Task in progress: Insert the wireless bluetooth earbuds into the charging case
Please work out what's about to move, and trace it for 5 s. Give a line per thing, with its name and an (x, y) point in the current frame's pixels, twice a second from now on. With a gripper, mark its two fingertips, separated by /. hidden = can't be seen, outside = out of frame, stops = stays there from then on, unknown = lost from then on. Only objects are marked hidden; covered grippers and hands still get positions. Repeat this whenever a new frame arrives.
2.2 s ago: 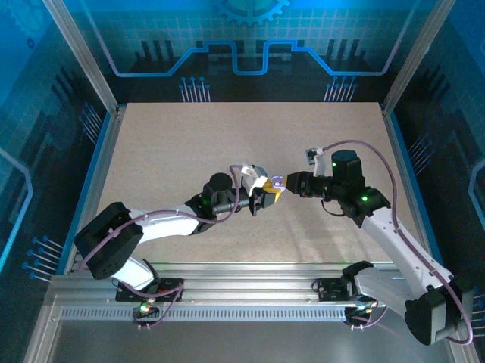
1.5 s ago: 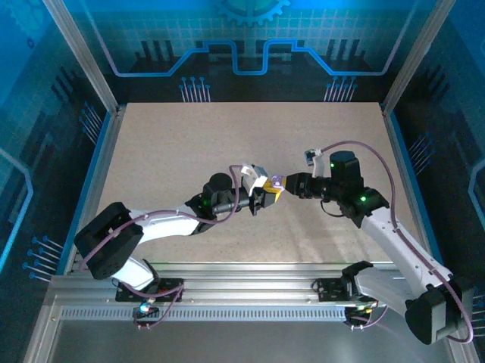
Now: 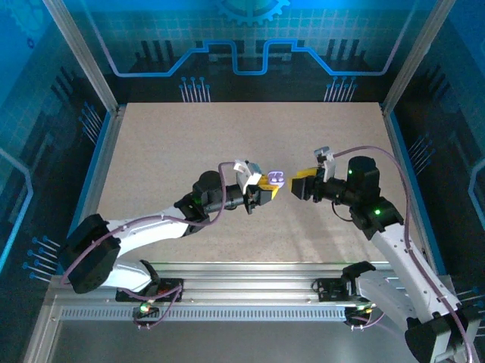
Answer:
purple earbud charging case: (276, 179) (274, 182) (273, 184) (273, 185) (273, 186) (274, 188) (274, 188) (275, 190) (275, 191) (275, 192) (283, 191)
robot's left gripper: (275, 183)/(277, 187) (273, 185)/(275, 190) (273, 187)/(275, 192) (273, 188)/(275, 193) (273, 188)/(275, 193) (274, 189)/(276, 194) (275, 191)/(276, 196) (275, 192)/(276, 197) (275, 194)/(277, 199) (275, 192)/(277, 201) (269, 184)/(275, 202)
robot's right gripper: (289, 179)/(297, 174) (293, 189)/(300, 175) (292, 193)/(297, 175) (281, 198)/(283, 181) (278, 198)/(278, 182) (283, 195)/(283, 183) (280, 192)/(281, 181) (280, 195)/(279, 186) (279, 196)/(278, 188) (281, 194)/(280, 189) (288, 191)/(288, 187)

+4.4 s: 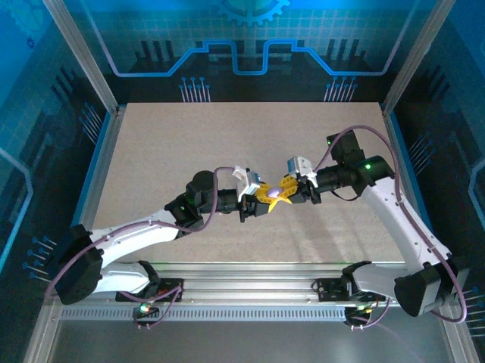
purple earbud charging case: (274, 192) (282, 191) (290, 190) (299, 190) (308, 191) (317, 191) (320, 190) stops
robot's left gripper: (275, 193)/(277, 201) (271, 186)/(276, 202) (261, 183)/(271, 201) (257, 184)/(267, 200) (260, 183)/(271, 198) (263, 182)/(273, 197) (264, 182)/(275, 196) (265, 180)/(275, 195) (251, 172)/(264, 182) (209, 169)/(225, 169) (191, 184)/(206, 178)
robot's right gripper: (280, 194)/(279, 190) (287, 191)/(287, 187) (292, 190)/(292, 187) (303, 185)/(305, 183) (317, 190)/(319, 188) (318, 190)/(320, 188) (320, 189)/(324, 186) (321, 183)/(327, 179) (311, 171)/(319, 165) (274, 177)/(284, 173) (246, 182)/(259, 179)

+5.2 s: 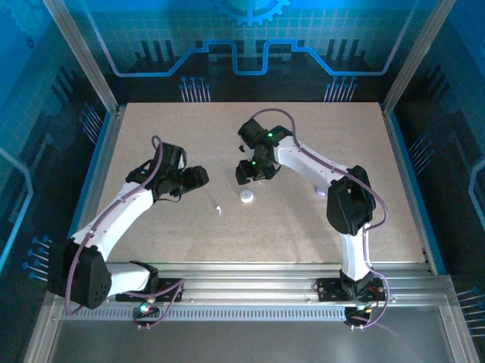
white earbud charging case: (246, 196) (246, 196) (246, 196) (246, 196) (248, 196) (249, 197) (249, 196) (253, 190) (256, 185) (257, 182) (259, 178)
robot's left gripper: (189, 185)/(205, 179) (187, 186)/(203, 179) (188, 186)/(203, 180) (189, 188)/(203, 181) (190, 187)/(204, 181) (191, 188)/(205, 182) (195, 189)/(207, 184) (212, 183)/(223, 184) (228, 181)/(237, 185) (243, 186)/(251, 194) (250, 184)/(257, 192)
robot's right gripper: (243, 182)/(257, 180) (239, 190)/(256, 186) (239, 195)/(257, 192) (239, 194)/(254, 191) (239, 195)/(254, 193) (242, 196)/(253, 193) (244, 195)/(254, 194) (247, 186)/(257, 188) (251, 175)/(259, 178) (255, 170)/(262, 175) (257, 167)/(263, 172)

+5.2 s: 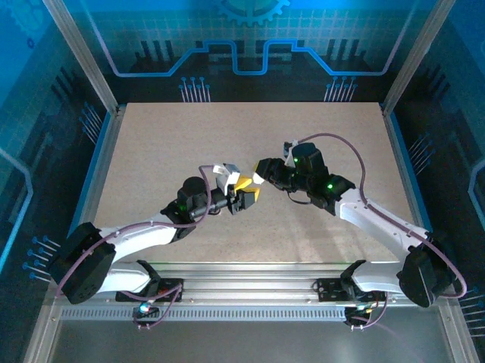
white earbud charging case: (259, 177) (258, 177) (257, 176) (257, 176) (259, 177) (264, 180) (266, 182) (267, 184) (267, 184) (268, 191) (265, 199)
robot's left gripper: (251, 181)/(259, 189) (252, 178)/(259, 186) (252, 179)/(258, 184) (255, 178)/(258, 181) (256, 178)/(259, 182) (261, 180)/(263, 184) (264, 183)/(265, 187) (265, 181)/(266, 185) (267, 182)/(267, 188) (261, 184)/(264, 202) (259, 192)/(261, 208)
robot's right gripper: (257, 168)/(263, 173) (255, 171)/(261, 175) (252, 173)/(259, 177) (254, 171)/(262, 175) (263, 168)/(274, 168) (273, 182)/(277, 168) (278, 184)/(276, 169) (275, 187)/(273, 175) (273, 184)/(273, 181) (273, 192)/(273, 190) (271, 200)/(271, 197)

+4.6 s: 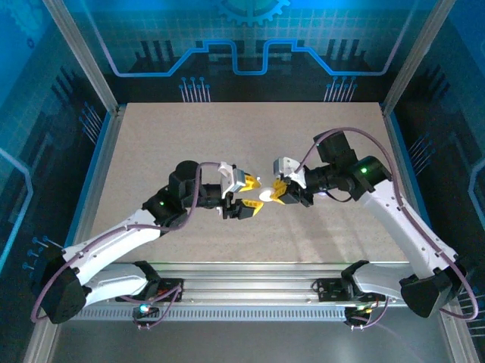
white earbud charging case: (268, 194) (264, 200) (261, 200) (261, 200) (261, 200) (261, 198) (260, 197) (261, 196) (261, 195) (257, 193) (230, 177)
robot's left gripper: (260, 186)/(263, 204) (259, 193)/(261, 209) (262, 198)/(263, 207) (261, 197)/(263, 211) (261, 199)/(262, 208) (261, 199)/(262, 205) (261, 199)/(262, 204) (261, 197)/(262, 203) (261, 196)/(262, 202) (259, 196)/(260, 202) (227, 178)/(230, 181)
robot's right gripper: (273, 195)/(273, 192) (270, 201)/(270, 198) (266, 202)/(266, 199) (266, 202)/(266, 199) (266, 202)/(266, 199) (266, 204)/(265, 192) (265, 203)/(264, 189) (265, 198)/(265, 186) (268, 187)/(269, 176) (270, 184)/(272, 172) (267, 179)/(273, 170)

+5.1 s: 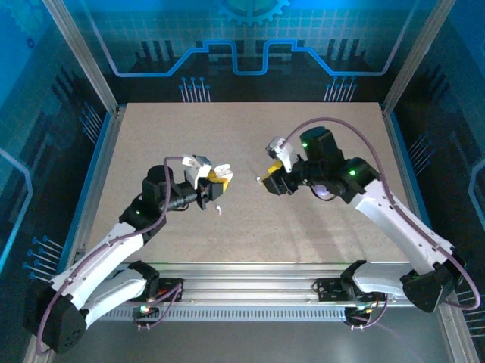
white earbud charging case: (224, 173) (195, 173) (173, 176) (168, 178) (169, 179) (170, 181) (171, 182) (180, 184) (196, 191) (195, 190) (189, 188)
white wireless earbud: (219, 209) (219, 209) (219, 209) (219, 209) (219, 209) hidden hidden hidden (234, 216) stops
robot's left gripper: (224, 176)/(227, 180) (196, 177)/(201, 178) (172, 177)/(177, 177) (170, 179)/(174, 178) (170, 182)/(174, 181) (170, 182)/(174, 181) (172, 183)/(176, 182) (183, 185)/(187, 185) (201, 192)/(204, 192) (192, 193)/(196, 193) (190, 191)/(194, 190)
robot's right gripper: (263, 181)/(269, 172) (245, 201)/(253, 197) (219, 204)/(228, 201) (214, 207)/(222, 204) (215, 207)/(223, 205) (217, 206)/(223, 204) (221, 209)/(226, 207) (231, 209)/(236, 208) (240, 205)/(245, 204) (230, 205)/(238, 203) (228, 211)/(237, 209)

